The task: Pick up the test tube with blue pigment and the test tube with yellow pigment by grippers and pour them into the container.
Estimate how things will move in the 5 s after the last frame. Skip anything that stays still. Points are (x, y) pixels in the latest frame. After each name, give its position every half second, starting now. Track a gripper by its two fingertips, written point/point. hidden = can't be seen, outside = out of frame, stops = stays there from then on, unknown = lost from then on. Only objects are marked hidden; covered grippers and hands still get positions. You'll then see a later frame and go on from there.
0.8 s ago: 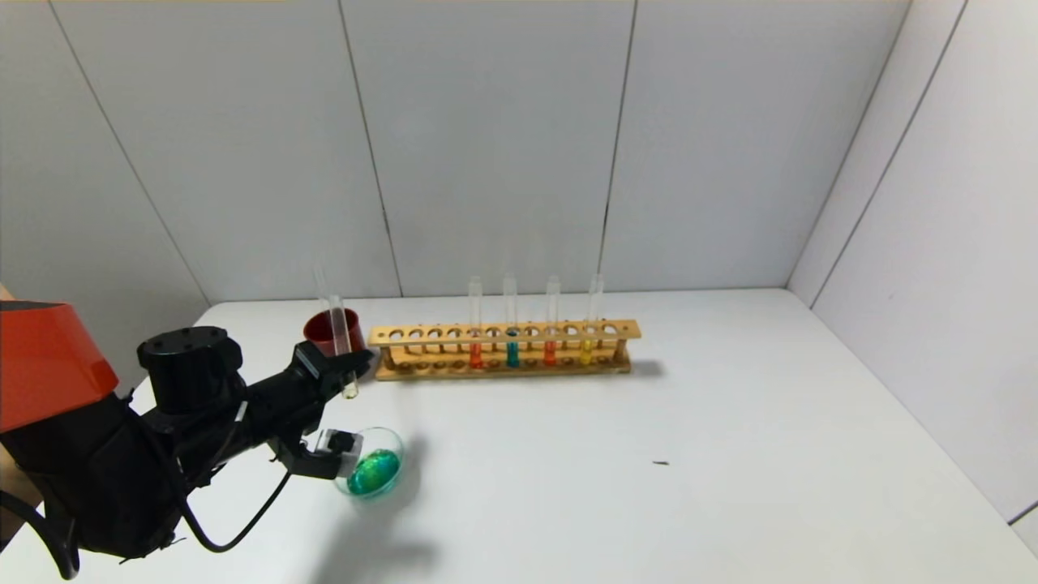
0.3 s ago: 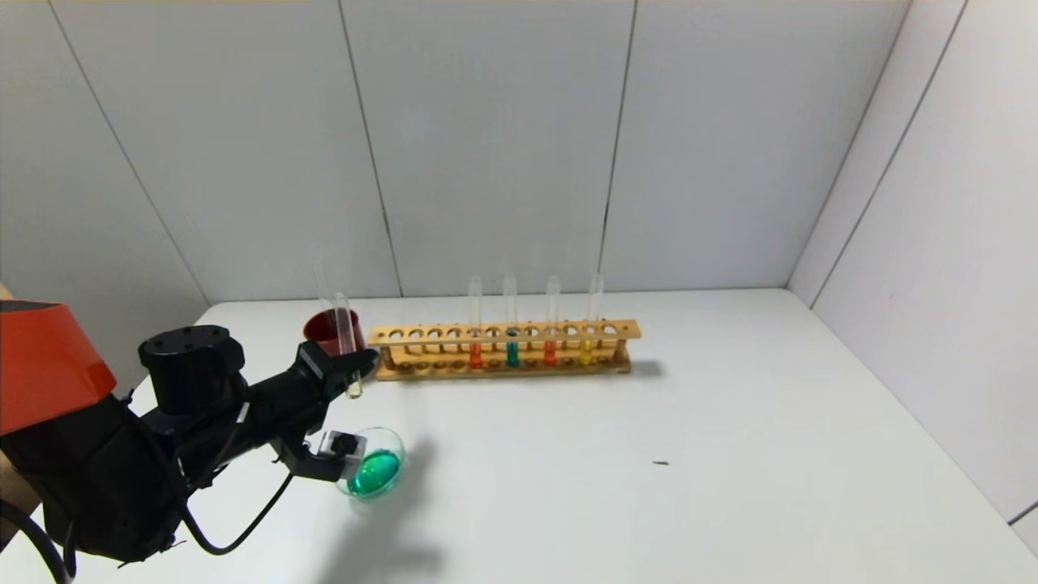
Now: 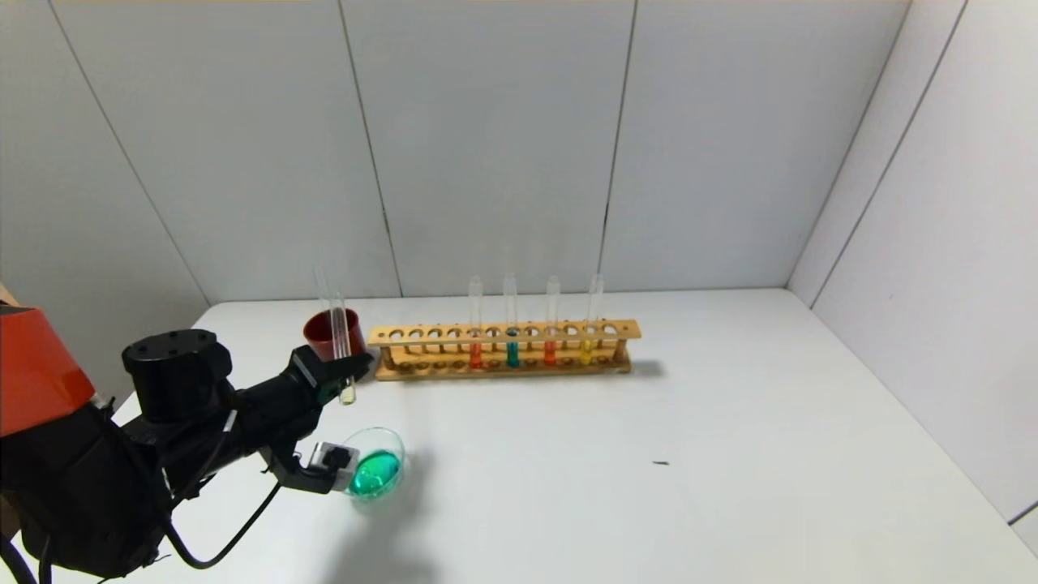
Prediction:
clear glass test tube: (341, 346) (339, 339) (348, 331) (347, 327) (343, 324) (330, 312) (314, 296) (299, 283) (310, 288) (321, 293) (327, 306)
robot's left gripper: (367, 358)/(363, 366) (365, 354)/(361, 361) (374, 352)/(370, 358) (378, 350)/(372, 356) (376, 346)/(371, 352) (329, 305)/(330, 316) (266, 243)/(278, 252) (287, 252)/(301, 255) (305, 239)/(318, 242) (324, 268)/(335, 271) (325, 281)/(336, 284)

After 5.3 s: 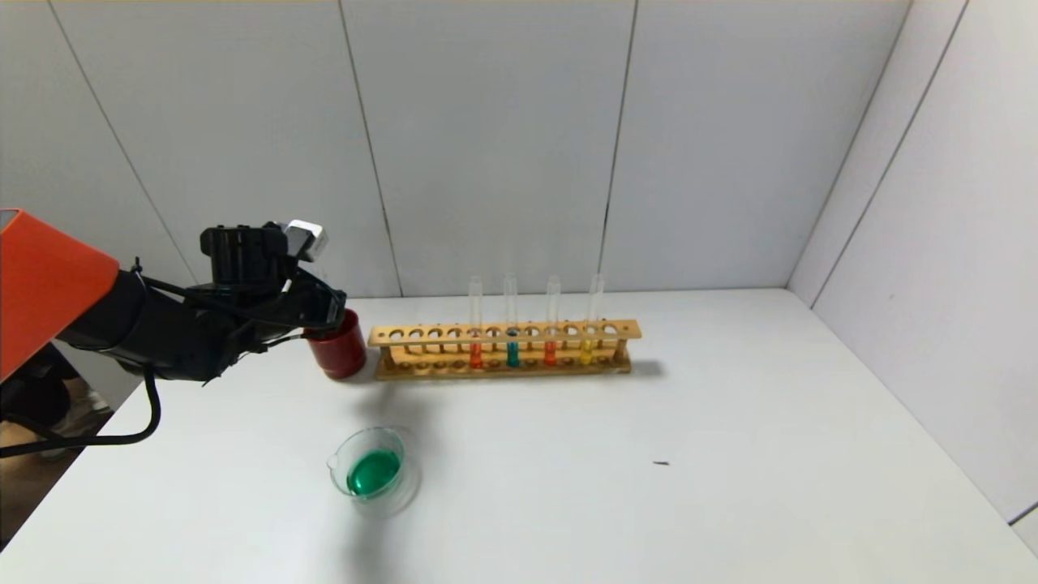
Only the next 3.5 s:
robot's left gripper: (327, 285)/(337, 287) (315, 280)/(351, 288) (297, 262)/(360, 276) (228, 190)/(310, 206) outside/(72, 206) outside outside outside

